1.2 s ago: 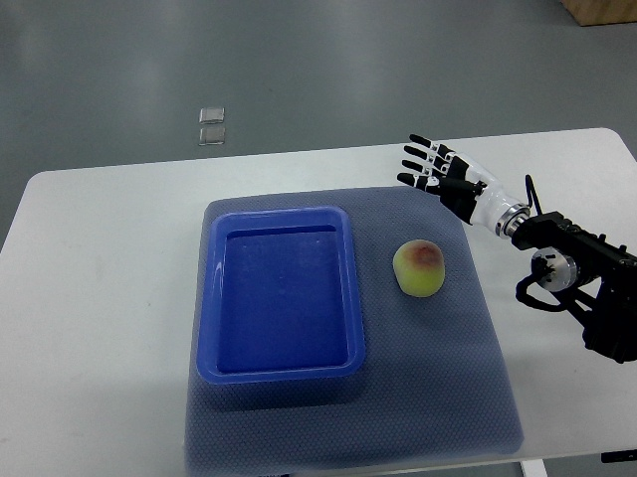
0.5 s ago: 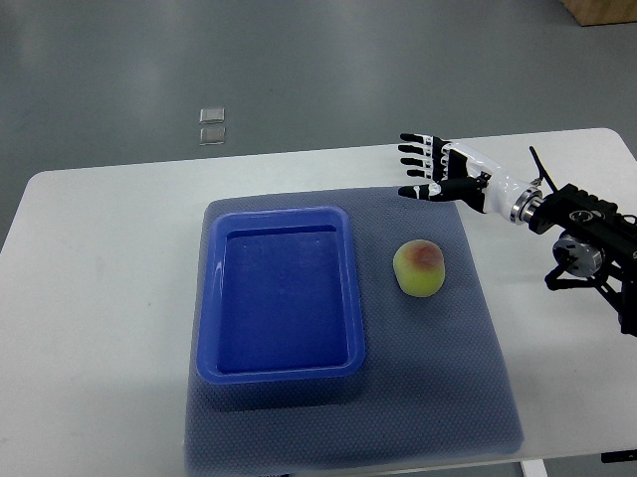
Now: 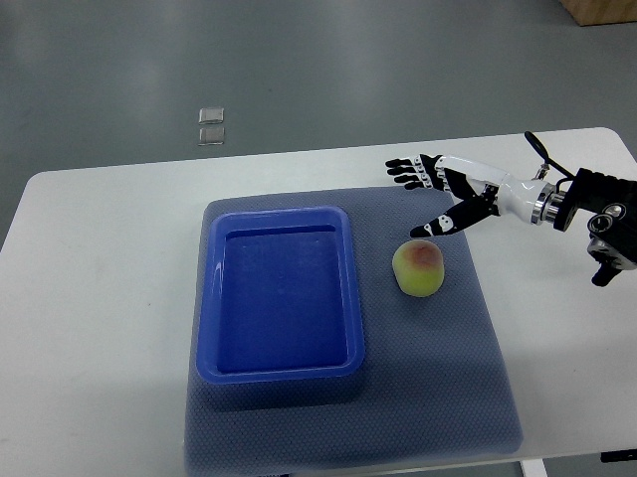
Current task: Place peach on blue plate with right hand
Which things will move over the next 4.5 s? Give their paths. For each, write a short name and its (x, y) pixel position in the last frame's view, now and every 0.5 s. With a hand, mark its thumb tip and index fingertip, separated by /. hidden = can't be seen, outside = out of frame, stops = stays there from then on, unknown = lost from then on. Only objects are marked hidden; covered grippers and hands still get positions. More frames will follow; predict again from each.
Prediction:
yellow-red peach: (419, 268) (419, 268) (419, 268) (396, 248) (368, 222) (285, 284) stops
black and white robot hand: (412, 234)/(387, 164) (426, 287)/(381, 224) (432, 290)/(388, 230) (410, 269)/(370, 215) (380, 243)/(346, 196) (300, 306)/(258, 264) (305, 305)/(248, 247) (314, 248)/(289, 178) (330, 207)/(329, 135) (355, 188)/(364, 137)

